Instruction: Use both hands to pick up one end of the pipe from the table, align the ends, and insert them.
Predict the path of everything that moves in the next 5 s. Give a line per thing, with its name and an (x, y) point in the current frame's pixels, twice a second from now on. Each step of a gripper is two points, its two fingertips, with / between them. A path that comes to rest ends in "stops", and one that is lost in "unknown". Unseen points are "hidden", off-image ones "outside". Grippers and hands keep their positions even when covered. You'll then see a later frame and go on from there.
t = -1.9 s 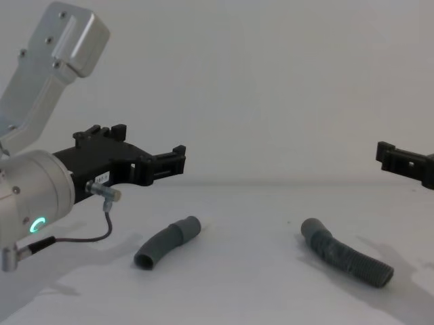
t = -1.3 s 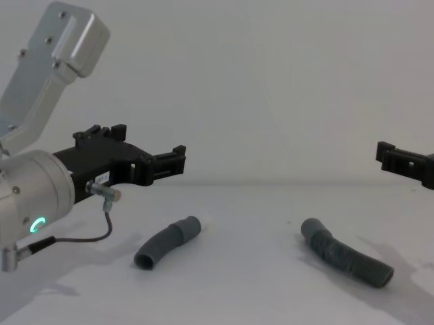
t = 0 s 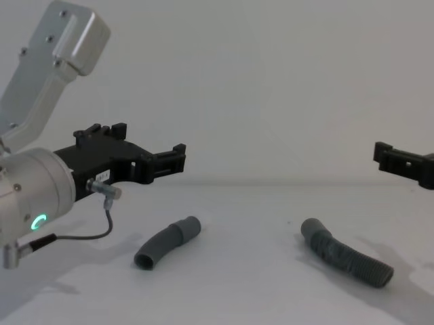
robot's left gripper: (125, 129)/(181, 152) (138, 129)/(190, 149) (166, 147)/(213, 165) (171, 156)/(216, 176) (162, 168)/(210, 188) (158, 186)/(209, 201) (154, 205)/(204, 218) (135, 223)/(184, 237) (133, 228)/(181, 243) (135, 234)/(181, 250) (136, 237)/(180, 252)
robot's right gripper: (378, 148)/outside (327, 167)/(381, 157) (302, 179)/(352, 168) (306, 181)/(354, 171) (315, 200)/(363, 187) (321, 223)/(368, 208) (319, 241)/(366, 225) (315, 251)/(361, 234) (311, 254)/(358, 237) (310, 262)/(357, 245) (312, 266)/(356, 250)

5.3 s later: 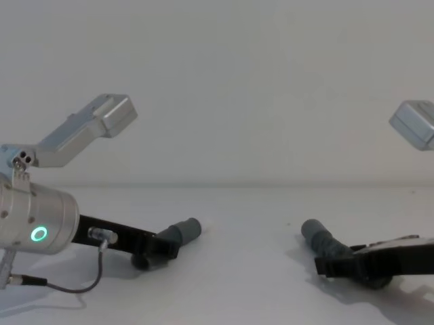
gray hose with white connector: (170, 241) (163, 239) (162, 230) (161, 220) (163, 210) (172, 196) (181, 181) (190, 167) (201, 154) (205, 145) (209, 137)
gray corrugated hose with socket: (344, 257) (344, 257) (350, 250) (355, 244) (360, 237) (366, 224) (373, 212) (378, 199) (381, 182) (376, 185) (369, 193)
robot's left gripper: (141, 239)/(175, 251) (149, 242)/(165, 248) (149, 242)/(165, 247) (147, 237)/(162, 243) (149, 211)/(163, 219) (152, 198)/(165, 208) (160, 181)/(172, 194) (175, 163)/(183, 180) (187, 146)/(190, 166) (197, 128)/(195, 150) (199, 124)/(195, 145)
robot's right gripper: (318, 266)/(351, 253) (328, 263)/(343, 257) (328, 263)/(343, 257) (332, 257)/(347, 251) (348, 245)/(363, 237) (356, 241)/(371, 232) (364, 229)/(378, 217) (371, 212)/(383, 197) (376, 197)/(387, 179) (377, 196)/(385, 175) (376, 210)/(380, 189)

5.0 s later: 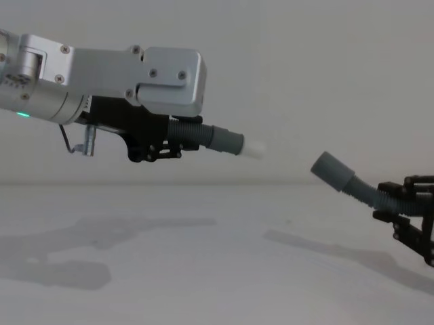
gray hose with white connector: (209, 137) (212, 135) (219, 133) (222, 132) stops
gray corrugated hose with socket: (369, 193) (365, 197) (362, 175) (358, 163) (352, 162) (346, 166) (341, 169) (339, 173) (343, 178) (344, 178) (339, 174)
robot's left gripper: (199, 124)/(195, 145) (203, 122)/(199, 143) (210, 119)/(206, 141) stops
robot's right gripper: (376, 210)/(380, 189) (373, 216)/(376, 194) (369, 189)/(374, 168) (365, 181)/(371, 159) (362, 179)/(368, 157) (362, 179)/(367, 157) (354, 183)/(359, 162) (347, 189)/(350, 168) (354, 194)/(357, 174) (353, 193)/(355, 173) (349, 189)/(351, 169)

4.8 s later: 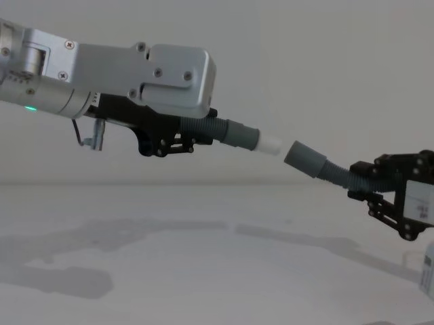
gray corrugated hose with socket: (341, 175) (337, 172) (330, 169) (326, 164) (327, 162) (330, 162) stops
robot's right gripper: (350, 190)/(352, 170) (346, 188)/(348, 168) (340, 185)/(341, 165) (335, 179)/(337, 159) (336, 177)/(338, 157) (339, 177)/(341, 157) stops

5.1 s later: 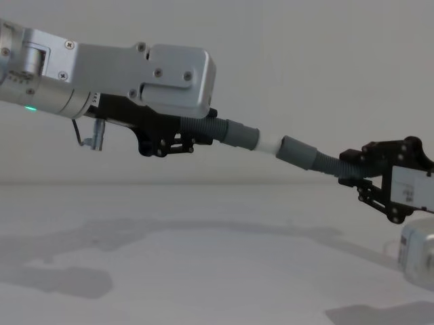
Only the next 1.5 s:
gray corrugated hose with socket: (332, 162) (330, 162) (325, 160) (321, 158)
robot's right gripper: (341, 177)/(342, 158) (340, 176)/(341, 157) (333, 175)/(334, 155) (329, 172)/(330, 152)

